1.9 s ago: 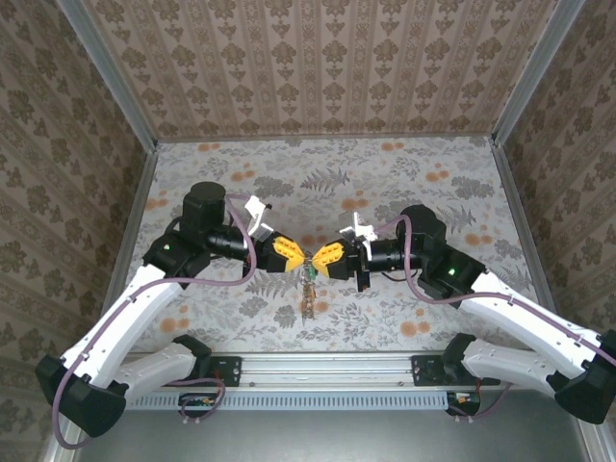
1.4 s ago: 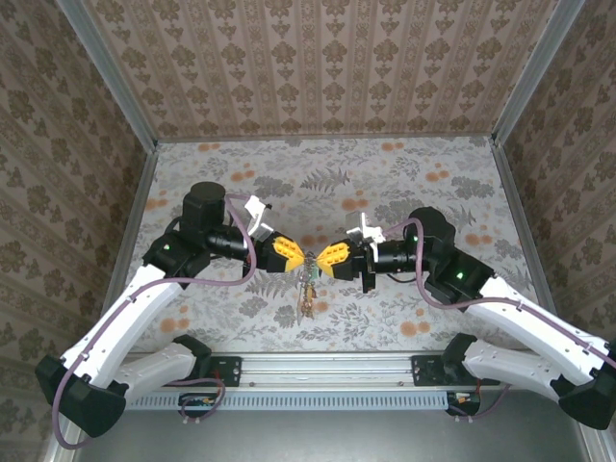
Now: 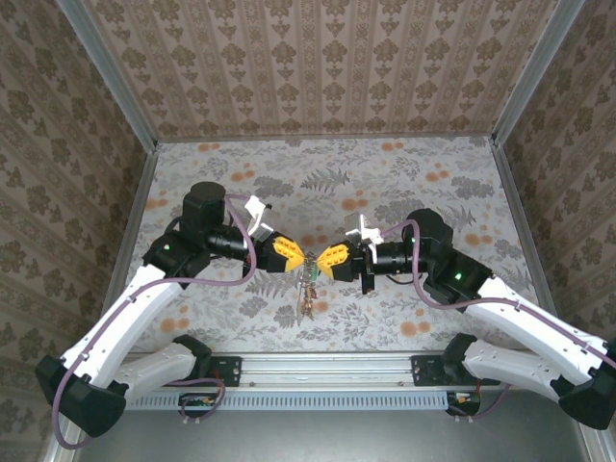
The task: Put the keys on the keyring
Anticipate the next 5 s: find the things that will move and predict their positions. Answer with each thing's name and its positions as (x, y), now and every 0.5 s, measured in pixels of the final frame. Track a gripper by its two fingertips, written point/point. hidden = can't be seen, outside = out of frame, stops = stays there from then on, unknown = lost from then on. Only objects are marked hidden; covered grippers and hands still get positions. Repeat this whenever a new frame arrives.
large metal keyring with keys: (305, 286) (305, 286) (305, 286) (305, 286) (305, 286) (305, 286) (305, 287) (306, 284) (309, 280) (313, 276) (314, 274)
green-tagged key: (314, 271) (314, 271) (314, 271) (314, 271) (313, 271) (312, 270) (312, 271) (314, 271) (318, 265) (321, 257) (322, 254)
robot's left gripper: (303, 260)/(303, 260) (303, 260)/(303, 260) (303, 260)/(303, 260) (303, 260)/(303, 260) (302, 261)/(302, 261) (302, 261)/(302, 261) (302, 261)/(302, 261) (304, 256)/(304, 256) (307, 248)/(306, 248) (311, 244)/(311, 244) (312, 241)/(312, 241)
robot's right gripper: (318, 264)/(318, 263) (318, 264)/(318, 263) (319, 264)/(319, 263) (318, 263)/(318, 263) (316, 262)/(316, 262) (314, 261)/(314, 260) (312, 262)/(312, 261) (317, 264)/(317, 263) (319, 263)/(319, 263) (327, 251)/(327, 250) (328, 249)/(328, 248)

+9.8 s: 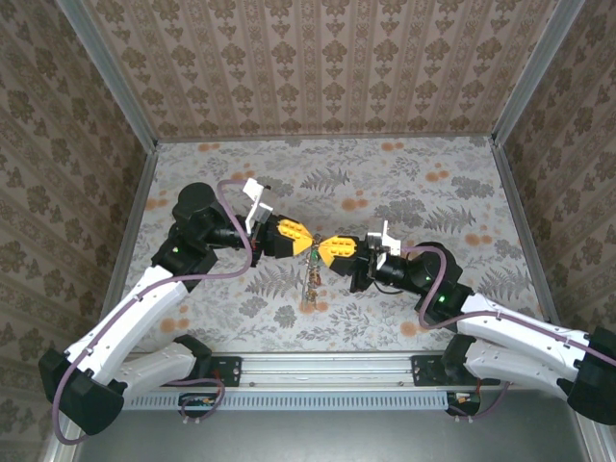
green-tagged key: (315, 254) (333, 257) (351, 261) (370, 264) (371, 269) (372, 274) (366, 271) (358, 267) (358, 263) (364, 262) (366, 263)
robot's left gripper: (311, 241)/(311, 241) (311, 241)/(311, 241) (309, 242)/(309, 242) (322, 245)/(322, 245) (334, 248)/(334, 248) (317, 243)/(326, 248) (296, 248)/(307, 251) (312, 243)/(321, 244) (314, 248)/(322, 249) (314, 252)/(320, 253) (317, 254)/(321, 255)
robot's right gripper: (321, 246)/(321, 245) (333, 251)/(333, 250) (356, 259)/(357, 258) (371, 258)/(371, 258) (384, 260)/(385, 260) (378, 265)/(378, 265) (359, 265)/(360, 264) (356, 258)/(357, 257) (360, 255)/(361, 255) (365, 255)/(366, 254) (371, 256)/(371, 255)

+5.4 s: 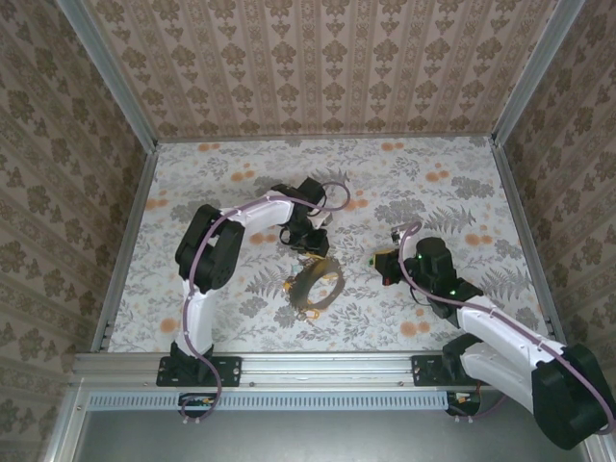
green-tagged key: (372, 262) (372, 266) (373, 267) (373, 269) (370, 275) (371, 276) (371, 276) (371, 276) (371, 276) (371, 276) hidden
robot's left gripper: (317, 257)/(322, 257) (320, 255)/(324, 255) (323, 254)/(326, 255) (325, 255)/(325, 255) (321, 242)/(321, 242) (321, 245)/(321, 245) (323, 252)/(323, 252) (321, 254)/(321, 254) (321, 256)/(321, 256) (320, 255)/(320, 255) (310, 240)/(312, 251)
robot's right gripper: (374, 255)/(374, 254) (374, 261)/(375, 261) (375, 260)/(376, 260) (376, 261)/(377, 261) (370, 265)/(380, 264) (347, 246)/(353, 239) (331, 251)/(333, 242) (329, 260)/(330, 254) (323, 263)/(324, 257) (320, 262)/(320, 261) (326, 265)/(326, 264)

